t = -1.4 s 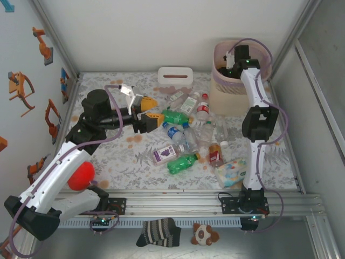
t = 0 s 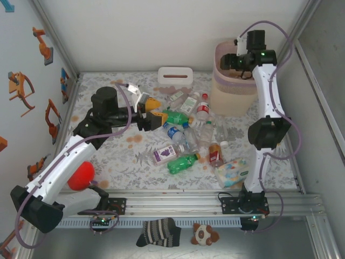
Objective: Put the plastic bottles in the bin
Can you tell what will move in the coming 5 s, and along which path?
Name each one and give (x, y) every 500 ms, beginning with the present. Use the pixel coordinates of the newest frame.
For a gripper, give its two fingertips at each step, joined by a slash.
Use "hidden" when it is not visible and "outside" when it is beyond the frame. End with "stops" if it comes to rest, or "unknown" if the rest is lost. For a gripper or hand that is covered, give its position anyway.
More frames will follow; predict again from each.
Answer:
clear bottle with purple grape label: (168, 153) (168, 153) (168, 153) (168, 153) (168, 153) (168, 153) (168, 153) (167, 153) (166, 150) (165, 142) (168, 128)
robot's left gripper: (161, 105)/(166, 117) (161, 104)/(168, 115) (162, 108)/(170, 116) (161, 132)/(169, 143) (152, 143)/(160, 159) (151, 150)/(158, 166) (156, 150)/(161, 167) (156, 154)/(159, 166) (153, 154)/(156, 165) (148, 149)/(152, 161) (156, 133)/(162, 144)
robot's right gripper: (223, 64)/(237, 65) (229, 57)/(244, 58) (232, 64)/(247, 65) (233, 77)/(248, 77) (233, 78)/(248, 77) (233, 79)/(248, 79) (233, 80)/(248, 80) (233, 80)/(248, 80) (232, 80)/(247, 79) (230, 78)/(245, 78) (217, 74)/(228, 75)

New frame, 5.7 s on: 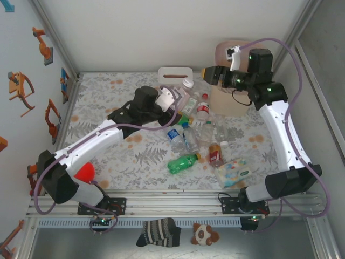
clear bottle with purple grape label: (179, 97) (188, 90) (191, 89) (195, 86) (209, 70) (234, 53) (243, 59) (244, 66) (243, 70) (243, 72) (243, 75)
robot's left gripper: (171, 103)/(180, 114) (182, 96)/(190, 107) (186, 96)/(194, 106) (184, 95)/(194, 108) (177, 102)/(188, 115) (171, 107)/(183, 119) (170, 109)/(181, 121) (170, 109)/(181, 121) (169, 109)/(180, 121) (169, 109)/(181, 121) (170, 111)/(181, 124)
robot's right gripper: (201, 73)/(210, 74) (195, 76)/(203, 77) (189, 80)/(196, 81) (191, 80)/(197, 80) (207, 60)/(215, 60) (234, 42)/(244, 44) (240, 58)/(250, 58) (242, 65)/(252, 63) (237, 69)/(247, 67) (229, 68)/(243, 67) (232, 55)/(246, 55)

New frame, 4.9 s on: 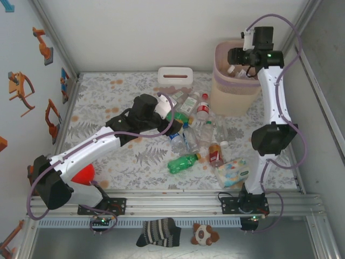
green bottle with yellow cap: (183, 163) (183, 163) (183, 163) (184, 163) (185, 162) (186, 161) (191, 149) (201, 121) (208, 104) stops
robot's left gripper: (169, 110)/(181, 123) (177, 128)/(185, 141) (177, 146)/(184, 163) (173, 158)/(180, 174) (172, 160)/(178, 174) (173, 163)/(177, 174) (180, 151)/(185, 162) (192, 122)/(198, 132) (203, 111)/(210, 122) (206, 109)/(213, 120) (206, 110)/(213, 121)
robot's right gripper: (231, 56)/(245, 56) (236, 60)/(251, 60) (238, 74)/(253, 74) (239, 77)/(253, 78) (237, 79)/(251, 80) (236, 79)/(251, 80) (235, 77)/(249, 78) (230, 73)/(241, 74) (219, 74)/(226, 72) (209, 86)/(214, 84) (210, 87)/(214, 85)

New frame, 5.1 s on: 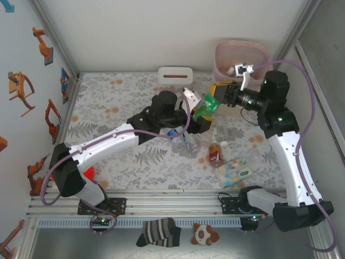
green bottle with yellow cap: (209, 105) (216, 94) (232, 66) (241, 56) (235, 53) (230, 58) (232, 61) (236, 63) (240, 65) (237, 66) (234, 66)
robot's left gripper: (206, 109)/(213, 121) (201, 107)/(210, 120) (194, 110)/(203, 123) (190, 110)/(200, 123) (186, 113)/(196, 126) (182, 114)/(192, 127) (180, 115)/(191, 128) (181, 115)/(191, 128) (183, 117)/(193, 130) stops
robot's right gripper: (210, 88)/(213, 86) (218, 75)/(223, 75) (233, 47)/(241, 47) (243, 35)/(250, 36) (242, 35)/(248, 38) (235, 44)/(240, 47) (238, 46)/(243, 49) (238, 53)/(249, 57) (248, 43)/(261, 46) (239, 51)/(246, 53) (236, 63)/(243, 64)

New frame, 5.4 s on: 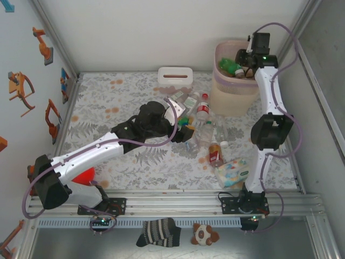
clear bottle with white cap: (222, 131) (222, 131) (222, 131) (222, 131) (222, 131) (222, 131) (223, 120) (227, 100) (230, 77) (233, 59) hidden
robot's left gripper: (183, 117)/(193, 129) (183, 117)/(193, 129) (180, 115)/(191, 126) (179, 115)/(191, 125) (178, 114)/(190, 123) (177, 114)/(189, 123) (177, 114)/(189, 123) (175, 114)/(187, 123) stops
robot's right gripper: (239, 57)/(247, 58) (244, 63)/(252, 64) (244, 88)/(252, 91) (226, 123)/(235, 124) (219, 133)/(229, 133) (219, 133)/(227, 134) (221, 124)/(228, 123) (221, 100)/(229, 99) (223, 84)/(230, 79) (236, 68)/(243, 62) (234, 66)/(240, 61)

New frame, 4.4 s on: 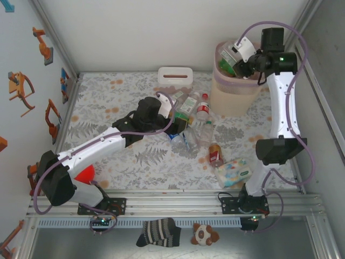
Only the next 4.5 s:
robot's left gripper: (173, 114)/(185, 122) (173, 114)/(185, 122) (173, 114)/(185, 122) (171, 116)/(183, 123) (169, 115)/(182, 122) (167, 117)/(180, 124) (167, 118)/(180, 124) (168, 117)/(180, 123) (170, 115)/(182, 124) (172, 118)/(183, 127)
robot's right gripper: (235, 67)/(242, 61) (234, 64)/(241, 59) (235, 74)/(244, 68) (239, 61)/(249, 58) (238, 61)/(244, 62) (240, 83)/(247, 85) (222, 129)/(232, 132) (213, 150)/(226, 153) (210, 153)/(221, 155) (211, 151)/(222, 153)

